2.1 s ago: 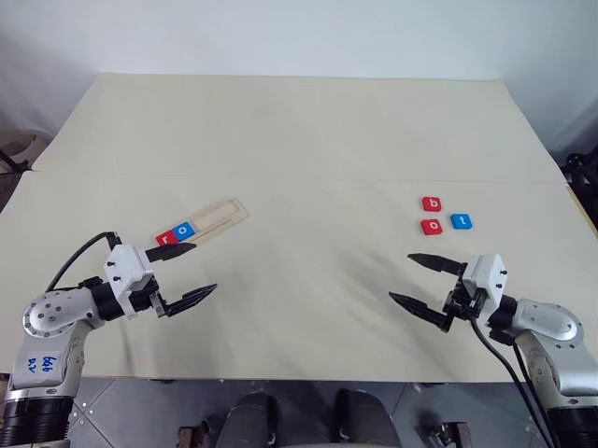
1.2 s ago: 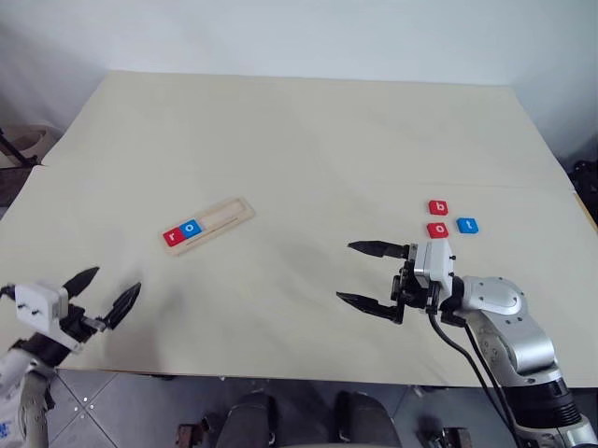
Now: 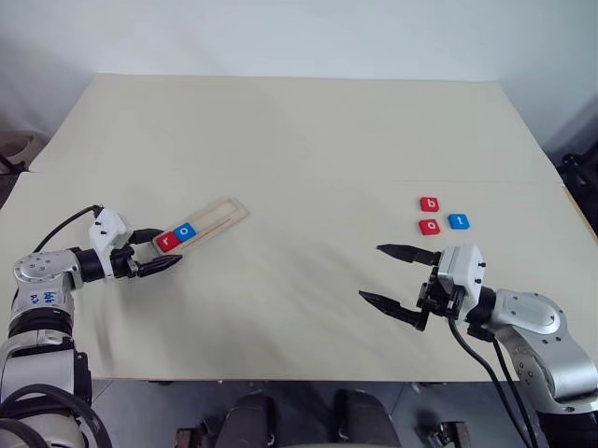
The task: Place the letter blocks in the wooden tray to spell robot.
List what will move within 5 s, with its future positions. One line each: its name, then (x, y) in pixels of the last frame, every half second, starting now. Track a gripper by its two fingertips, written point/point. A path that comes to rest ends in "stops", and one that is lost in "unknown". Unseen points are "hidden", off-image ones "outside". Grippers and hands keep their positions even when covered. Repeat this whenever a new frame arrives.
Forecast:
wooden tray: (201, 226) (269, 246) (336, 266) stops
red letter r block: (167, 242) (234, 251) (299, 261) stops
blue letter o block: (184, 232) (251, 247) (318, 262) stops
red letter b block: (433, 204) (433, 204) (433, 204) (433, 204) (433, 204) (433, 204) (433, 204) (432, 204) (430, 203) (429, 212) (429, 225)
left gripper: (164, 231)/(183, 256) (235, 239)/(244, 268) (304, 248)/(304, 282) (309, 245)/(310, 281) (250, 229)/(258, 268) (231, 248)/(244, 287) (246, 241)/(261, 281) (250, 235)/(266, 275) (255, 231)/(271, 273) (257, 229)/(274, 270) (262, 229)/(277, 270)
right gripper: (376, 246)/(359, 290) (410, 267)/(388, 307) (448, 287)/(420, 323) (464, 287)/(432, 320) (507, 302)/(465, 324) (505, 266)/(461, 282) (476, 223)/(435, 228) (468, 216)/(431, 222) (447, 203)/(414, 204) (440, 209)/(414, 213) (441, 223)/(419, 228)

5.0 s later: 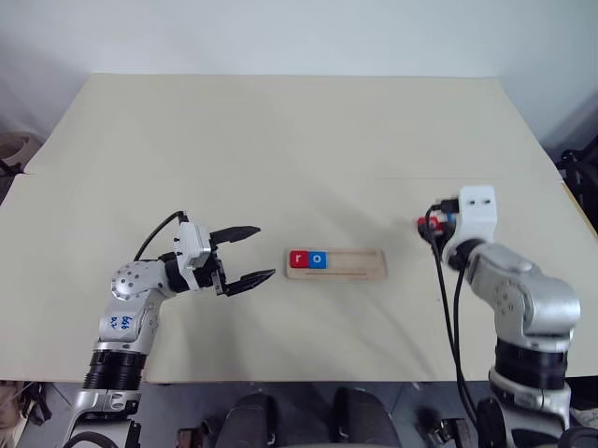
red letter b block: (429, 225) (425, 270) (425, 270) (425, 270) (411, 267) (350, 254) (338, 257) stops
left gripper: (262, 229)/(277, 270) (266, 222)/(279, 264) (264, 228)/(275, 273) (267, 236)/(276, 281) (267, 240)/(276, 286) (265, 243)/(276, 288) (264, 243)/(276, 289) (265, 243)/(276, 287) (266, 240)/(278, 282) (265, 229)/(277, 268) (266, 228)/(279, 268)
right gripper: (441, 223)/(419, 228) (442, 272)/(407, 270) (455, 242)/(430, 272) (434, 254)/(429, 286) (411, 259)/(410, 278) (350, 244)/(350, 265) (338, 246)/(338, 269) (353, 239)/(351, 278) (440, 249)/(419, 281) (531, 289)/(482, 304) (505, 250)/(458, 260)

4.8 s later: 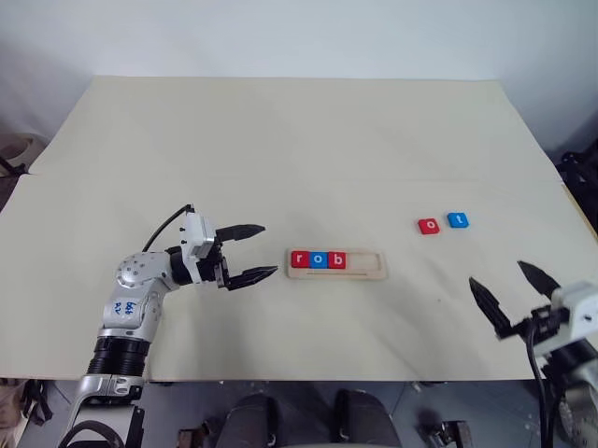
red letter o block: (432, 227) (432, 227) (432, 227) (431, 226) (431, 231) (434, 275) (434, 278) (437, 279) (419, 273) (373, 259) (362, 259)
left gripper: (266, 228)/(278, 267) (265, 228)/(279, 268) (262, 228)/(279, 270) (262, 228)/(278, 267) (263, 227)/(279, 268) (275, 226)/(287, 268) (276, 234)/(285, 278) stops
right gripper: (518, 261)/(469, 277) (486, 233)/(442, 234) (457, 219)/(418, 224) (443, 220)/(414, 225) (439, 226)/(419, 230) (445, 273)/(423, 273) (464, 259)/(437, 281) (446, 259)/(433, 289) (415, 261)/(413, 283) (370, 249)/(369, 269) (360, 241)/(360, 269)

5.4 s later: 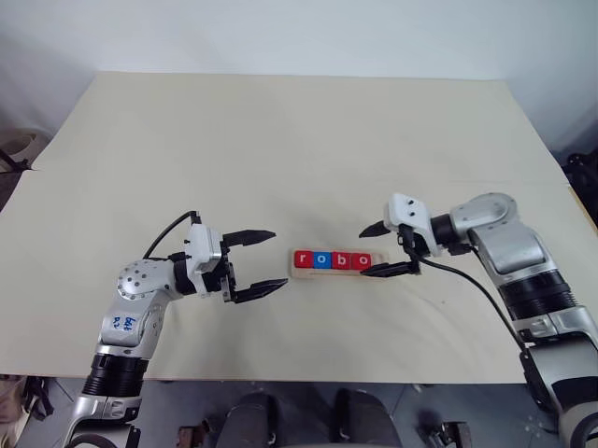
blue letter t block: hidden (462, 221) (462, 221) (468, 223) (468, 223) (462, 220) (462, 220) (462, 220) (463, 222) (438, 259) (432, 269)
right gripper: (359, 236)/(360, 273) (370, 256)/(369, 266) (363, 258)/(362, 261) (430, 264)/(412, 280) (500, 279)/(463, 298) (513, 271)/(468, 286) (501, 243)/(459, 252) (490, 214)/(450, 218) (477, 219)/(452, 222) (451, 259)/(428, 260) (446, 258)/(424, 277)

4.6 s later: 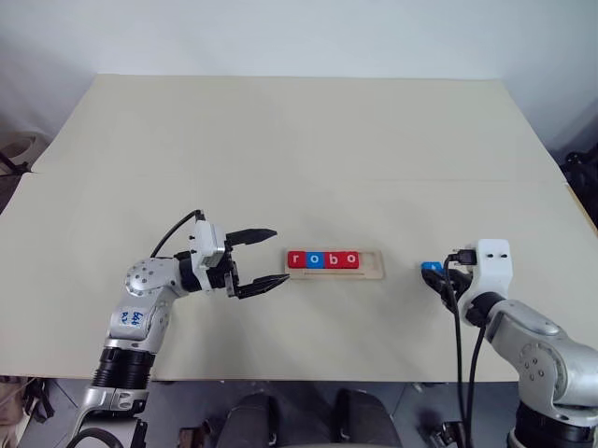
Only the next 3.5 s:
blue letter t block: (432, 269) (432, 269) (434, 269) (411, 261) (376, 258) (369, 258) stops
left gripper: (278, 232)/(291, 274) (276, 234)/(287, 276) (278, 236)/(288, 281) (277, 237)/(288, 283) (275, 237)/(287, 282) (273, 236)/(287, 281) (273, 235)/(287, 280) (245, 243)/(261, 284)
right gripper: (445, 269)/(421, 270) (447, 255)/(424, 278) (439, 252)/(426, 280) (409, 248)/(406, 271) (374, 248)/(374, 269) (367, 248)/(367, 268) (364, 238)/(366, 271) (408, 251)/(401, 289)

